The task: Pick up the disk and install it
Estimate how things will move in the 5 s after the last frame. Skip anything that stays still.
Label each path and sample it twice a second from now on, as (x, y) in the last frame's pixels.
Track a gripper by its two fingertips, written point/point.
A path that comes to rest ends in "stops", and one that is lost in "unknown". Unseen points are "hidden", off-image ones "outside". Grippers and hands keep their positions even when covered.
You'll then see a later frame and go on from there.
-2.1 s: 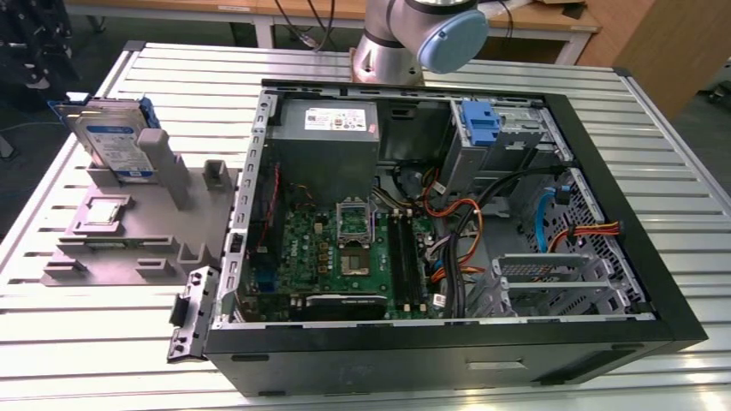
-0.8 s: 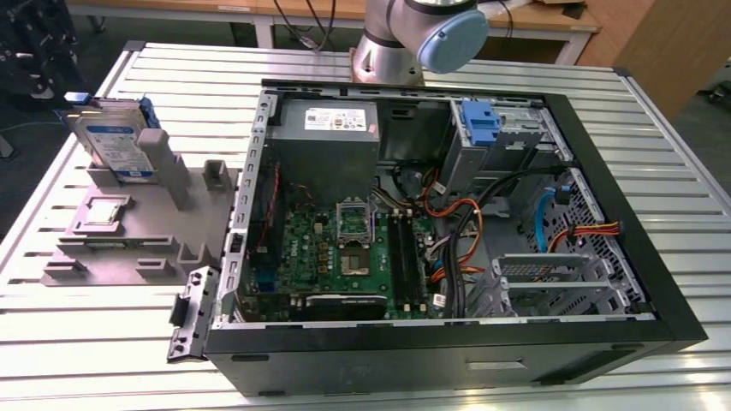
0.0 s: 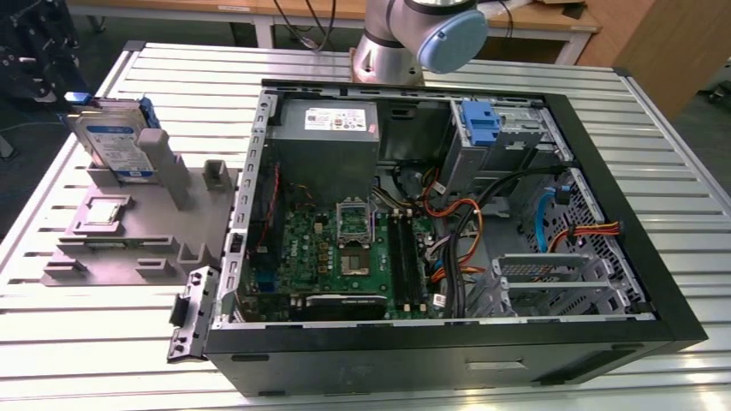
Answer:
gripper: (81, 93)/(67, 116) (82, 95)/(69, 119) (84, 99)/(71, 122) (87, 104)/(74, 128) (90, 107)/(77, 131) (92, 110)/(80, 133) (96, 114)/(84, 137) stops

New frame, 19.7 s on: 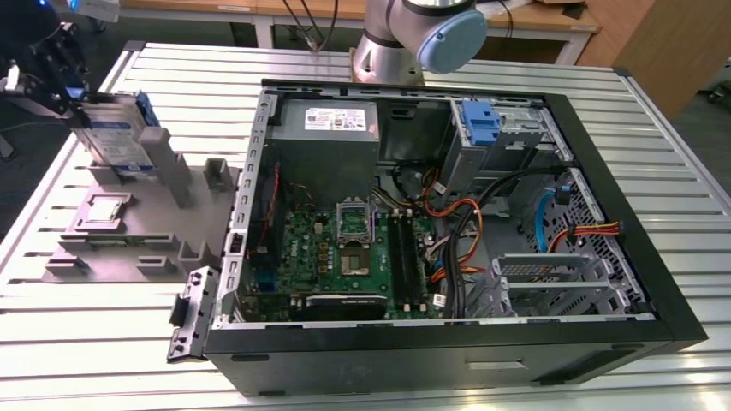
hard disk in blue caddy: (112, 134) (111, 132) (110, 130) (110, 128) (109, 126) (108, 123) (107, 122) stops
gripper: (90, 114)/(82, 129) (89, 112)/(81, 127) (87, 110)/(79, 125) (86, 108)/(78, 123) (84, 106)/(76, 120) (82, 103)/(74, 117) (81, 100)/(72, 115) stops

